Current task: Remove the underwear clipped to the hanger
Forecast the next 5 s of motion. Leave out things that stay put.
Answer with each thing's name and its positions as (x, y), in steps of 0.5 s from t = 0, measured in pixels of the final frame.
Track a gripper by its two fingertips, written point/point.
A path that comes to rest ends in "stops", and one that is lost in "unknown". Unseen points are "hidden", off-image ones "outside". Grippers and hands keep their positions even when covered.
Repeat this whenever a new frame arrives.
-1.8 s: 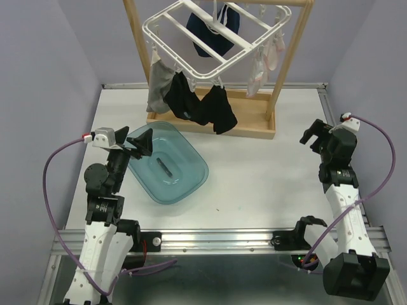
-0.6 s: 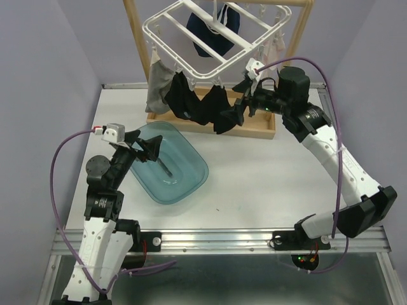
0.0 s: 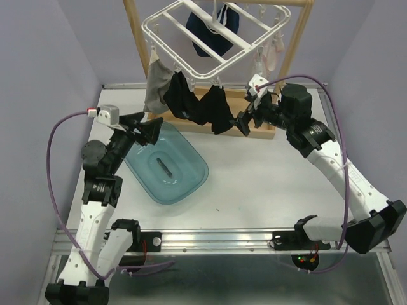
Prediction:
black underwear: (200, 106) (203, 107) (202, 107) (202, 106) (201, 107) (219, 124) (206, 119) (205, 118) (213, 121) (208, 125) (212, 124)
robot's left gripper: (144, 111)/(162, 116) (163, 84)/(181, 96) (172, 75)/(188, 88) (169, 62)/(186, 73) (174, 59)/(187, 67) (178, 60)/(183, 63) (158, 63)/(179, 75) (169, 92)/(186, 106) (194, 96)/(206, 110) (203, 89)/(214, 102) (203, 81)/(215, 92)
robot's right gripper: (228, 121)/(242, 100) (237, 157)/(247, 136) (239, 164)/(248, 144) (241, 162)/(249, 142) (241, 162)/(250, 141) (242, 162)/(250, 141) (242, 161)/(251, 140) (242, 161)/(250, 140) (240, 171)/(244, 151) stops

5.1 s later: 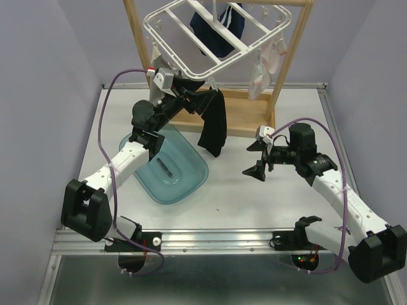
black underwear: (214, 123) (209, 124) (213, 150) (215, 152) (216, 152) (216, 152) (216, 152) (216, 152) (216, 153) (223, 144) (172, 125)
navy underwear with white trim: (218, 30) (215, 30) (217, 33) (216, 37) stops
robot's left gripper: (205, 80)/(216, 90) (208, 77)/(218, 83) (211, 74)/(215, 77) (200, 80)/(214, 88) (188, 99)/(204, 108) (183, 121)/(199, 131) (199, 138)/(213, 147) (216, 144)/(226, 150) (218, 158)/(218, 158) (218, 129)/(218, 129) (167, 113)/(167, 113)
robot's right gripper: (241, 172)/(245, 150) (241, 172)/(245, 150) (242, 171)/(246, 150) (243, 170)/(248, 148) (246, 168)/(252, 147) (249, 165)/(256, 144) (250, 164)/(257, 144) stops

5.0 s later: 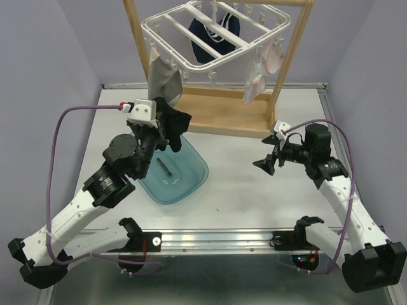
black underwear: (169, 124) (175, 143) (167, 156) (170, 164) stops
robot's left gripper: (164, 113)/(164, 113) (161, 128)/(161, 128) (156, 138)/(162, 138) (149, 136)/(172, 140) (152, 137)/(173, 142) (150, 136)/(172, 142) stops
robot's right gripper: (252, 163)/(260, 142) (252, 162)/(261, 142) (253, 161)/(262, 141) (256, 130)/(268, 111) (256, 88)/(272, 68) (252, 87)/(266, 66) (250, 75)/(262, 52) (249, 64)/(261, 42) (249, 57)/(259, 39) (253, 48)/(255, 46) (252, 54)/(254, 48)

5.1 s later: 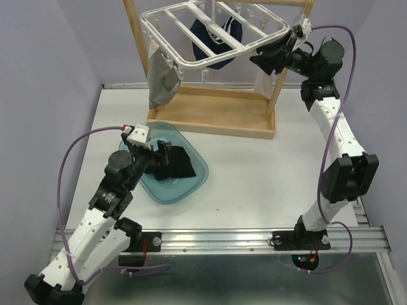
pale pink underwear: (268, 70) (266, 70) (266, 69) (261, 71) (265, 67) (261, 71) (265, 72) (266, 70) (264, 72) (262, 74) (252, 78)
grey underwear: (163, 77) (162, 84) (163, 88) (163, 90) (162, 89) (163, 90) (160, 89) (162, 89) (160, 84) (158, 80) (155, 84)
navy underwear with white trim: (216, 43) (211, 44) (206, 43) (205, 42) (204, 42) (206, 42) (204, 43) (208, 42) (205, 44) (203, 45) (210, 44)
robot's left gripper: (148, 136)/(170, 142) (150, 136)/(172, 143) (158, 135)/(179, 144) (179, 139)/(196, 145) (208, 137)/(225, 144) (232, 115)/(249, 120) (244, 102)/(262, 104) (252, 90)/(270, 91) (256, 84)/(268, 84) (249, 90)/(249, 90) (233, 91)/(233, 91)
robot's right gripper: (250, 56)/(255, 49) (253, 73)/(263, 55) (258, 108)/(269, 92) (258, 142)/(271, 129) (264, 149)/(278, 135) (266, 148)/(280, 134) (268, 146)/(283, 133) (270, 145)/(285, 132) (271, 145)/(286, 132) stops

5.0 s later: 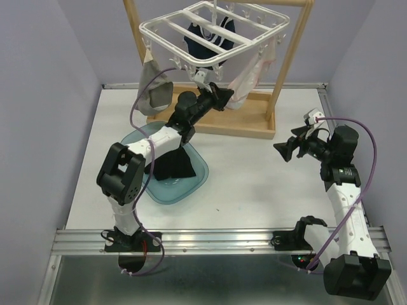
pale pink underwear: (252, 76) (243, 102) (245, 100) (228, 110) (237, 105) (234, 105) (238, 105) stops
white clip hanger: (214, 30) (207, 27) (211, 30) (206, 32) stops
grey underwear: (155, 86) (163, 62) (181, 56) (194, 48) (182, 49) (179, 47) (179, 51) (181, 53) (183, 50) (181, 52) (178, 50)
navy underwear with white trim: (209, 43) (218, 48) (263, 55) (244, 58) (258, 57) (243, 56) (246, 56) (250, 57) (253, 57) (250, 56) (249, 56)
robot's left gripper: (233, 91)/(233, 91) (220, 109)/(220, 109) (210, 112)/(210, 112) (206, 114)/(206, 114) (206, 114)/(206, 114) (207, 115)/(207, 115) (210, 116)/(210, 116) (212, 116)/(212, 116) stops
robot's right gripper: (273, 144)/(289, 131) (272, 146)/(287, 131) (268, 150)/(278, 134) (275, 122)/(283, 105) (269, 104)/(278, 88) (252, 89)/(263, 74) (253, 76)/(268, 65) (250, 62)/(263, 52) (247, 59)/(261, 51) (251, 55)/(254, 53) (246, 64)/(257, 57)

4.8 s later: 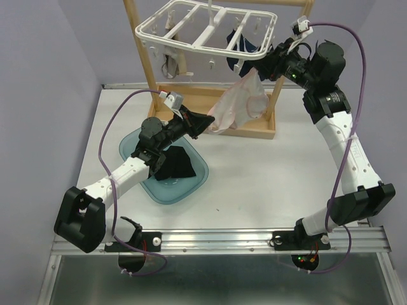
pale pink underwear: (241, 104) (239, 106) (239, 108) (241, 109) (245, 109) (240, 121) (220, 152) (214, 149) (192, 154) (175, 152) (158, 146)
grey underwear: (175, 50) (183, 50) (183, 48) (178, 48) (178, 51) (175, 51) (183, 51) (183, 55) (179, 51) stops
robot's left gripper: (214, 117)/(214, 117) (215, 117)/(215, 117) (215, 116)/(215, 116) (224, 121)/(224, 121) (227, 123)/(227, 123) (229, 124)/(229, 124) (229, 125)/(229, 125) (218, 126)/(218, 126) (188, 126)/(188, 126) (162, 115)/(162, 115) (153, 114)/(153, 114)
robot's right gripper: (251, 59)/(253, 57) (248, 69)/(266, 55) (252, 84)/(272, 66) (238, 82)/(259, 64) (239, 75)/(257, 63) (248, 62)/(258, 56) (243, 64)/(263, 52) (253, 102)/(277, 87) (256, 132)/(276, 116) (265, 152)/(283, 137) (260, 170)/(276, 157)

